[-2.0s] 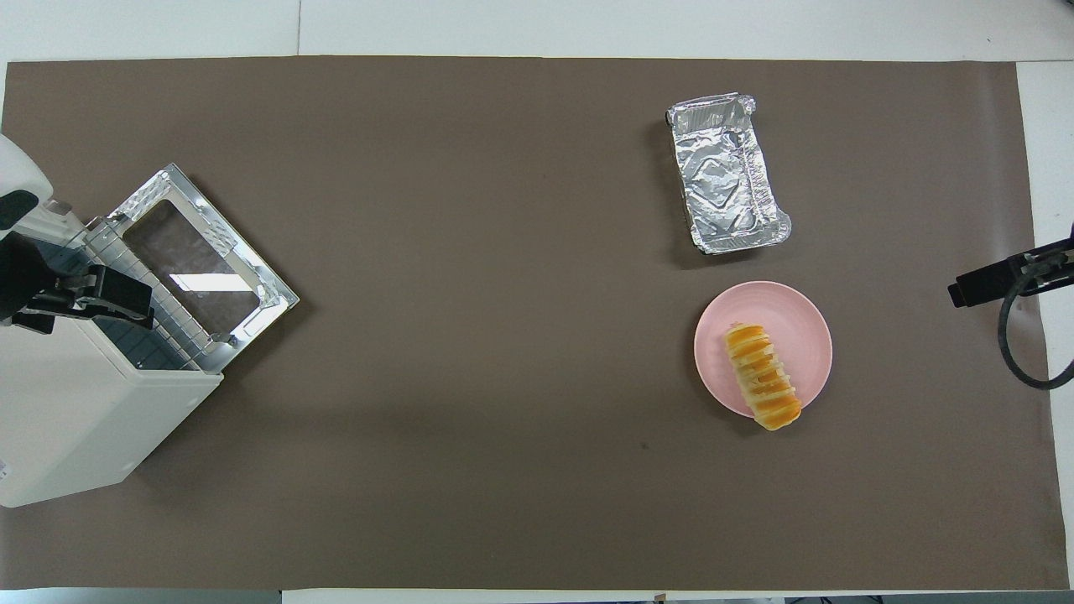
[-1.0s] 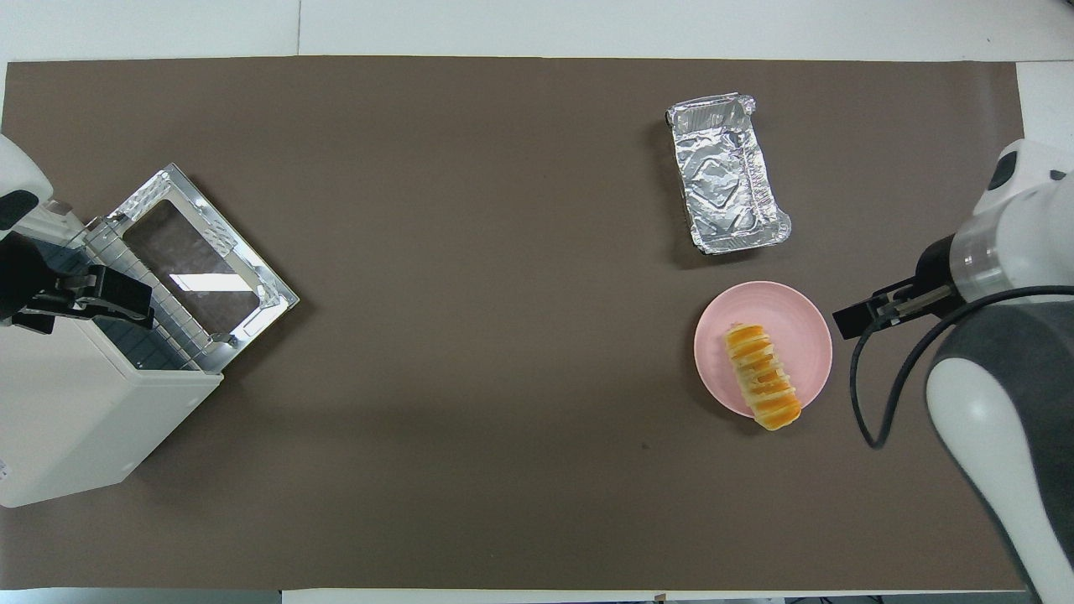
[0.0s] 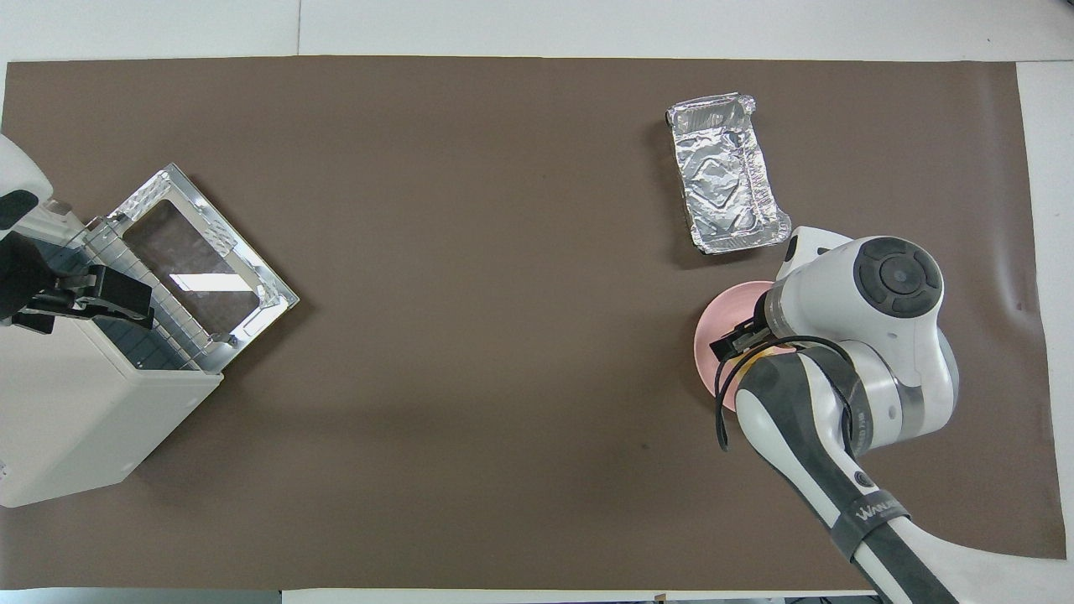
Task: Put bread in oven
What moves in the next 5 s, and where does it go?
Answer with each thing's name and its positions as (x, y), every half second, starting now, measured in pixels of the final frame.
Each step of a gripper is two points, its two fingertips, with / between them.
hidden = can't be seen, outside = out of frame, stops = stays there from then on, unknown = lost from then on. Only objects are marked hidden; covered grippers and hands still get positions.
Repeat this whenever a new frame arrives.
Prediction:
golden ridged bread roll: (764, 376) (764, 376) (766, 372) (780, 343) (788, 275) (760, 207) (733, 183) (723, 182) stops
robot's right gripper: (776, 314)/(724, 344) (766, 323)/(717, 352) (749, 334)/(733, 343) (765, 316)/(758, 320) (794, 228)/(786, 231) (763, 153)/(755, 155) (740, 136)/(733, 138) (723, 132)/(716, 134) (742, 138)/(703, 149) (782, 128)/(725, 147) (785, 137)/(736, 161)

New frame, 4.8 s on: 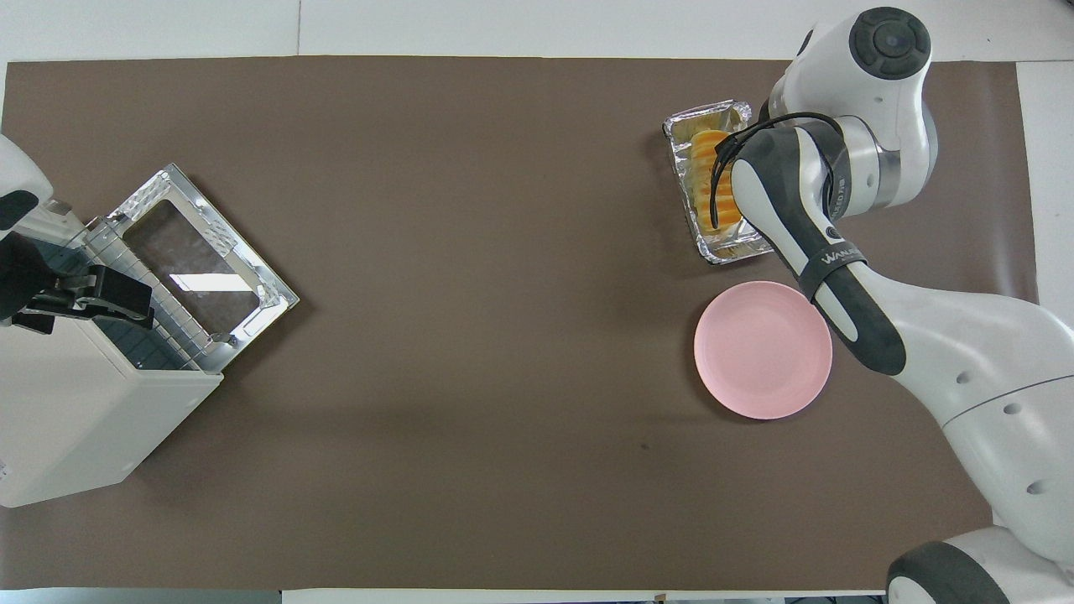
golden ridged bread roll: (715, 181) (715, 181) (718, 184) (708, 196) (609, 241) (469, 304) (465, 331) stops
aluminium foil tray: (720, 183) (720, 183) (723, 186) (718, 196) (619, 242) (469, 308) (467, 337) stops
robot's left gripper: (142, 316)/(48, 321) (142, 316)/(48, 321) (142, 316)/(48, 321) (142, 316)/(48, 321) (142, 316)/(48, 321) (142, 316)/(48, 321) (142, 316)/(48, 321) (154, 318)/(60, 321) (276, 313)/(185, 307) (486, 309)/(411, 309) (526, 317)/(480, 321)
robot's right gripper: (785, 132)/(730, 154) (779, 144)/(746, 161) (753, 157)/(752, 157) (759, 170)/(758, 170) (646, 206)/(644, 206) (515, 283)/(513, 283) (506, 311)/(505, 311) (528, 309)/(488, 311) (615, 262)/(547, 262) (791, 206)/(718, 220) (930, 225)/(850, 247)

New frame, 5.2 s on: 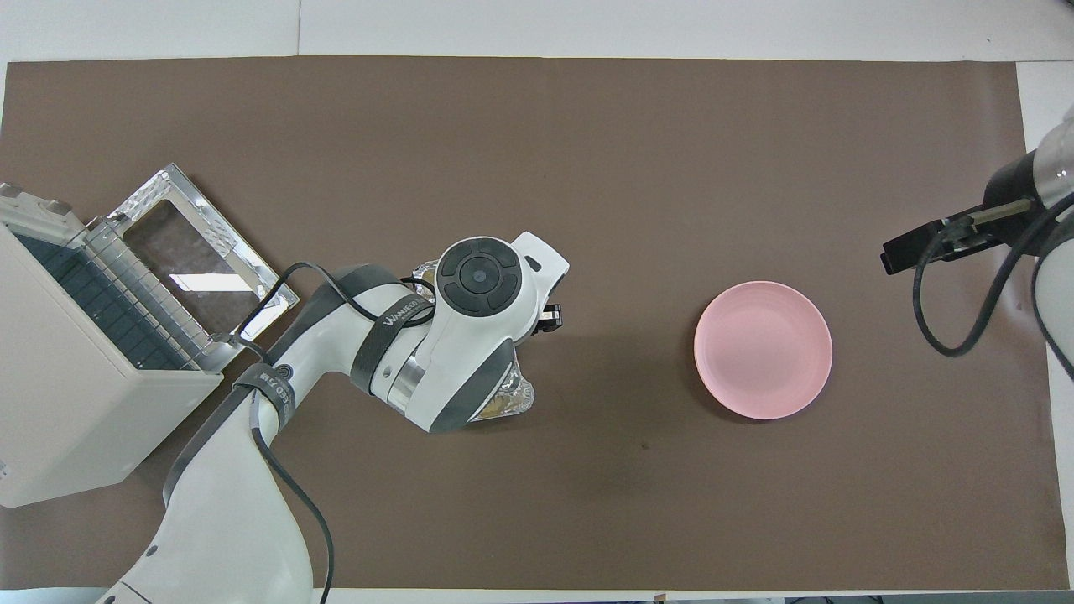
golden ridged bread roll: (470, 331) (425, 303) (362, 264) (176, 238) (141, 269) (111, 290) stops
aluminium foil tray: (472, 339) (424, 307) (359, 268) (180, 249) (142, 277) (112, 287) stops
robot's left gripper: (529, 323)/(491, 327) (515, 339)/(512, 339) (404, 241)/(402, 241) (216, 214)/(215, 214) (186, 242)/(184, 242) (149, 269)/(147, 270) (140, 277)/(139, 278) (159, 250)/(111, 276) (141, 209)/(68, 244) (113, 290)/(13, 304) (136, 297)/(44, 304)
robot's right gripper: (973, 240)/(889, 263) (1020, 254)/(933, 274) (1031, 254)/(944, 272) stops

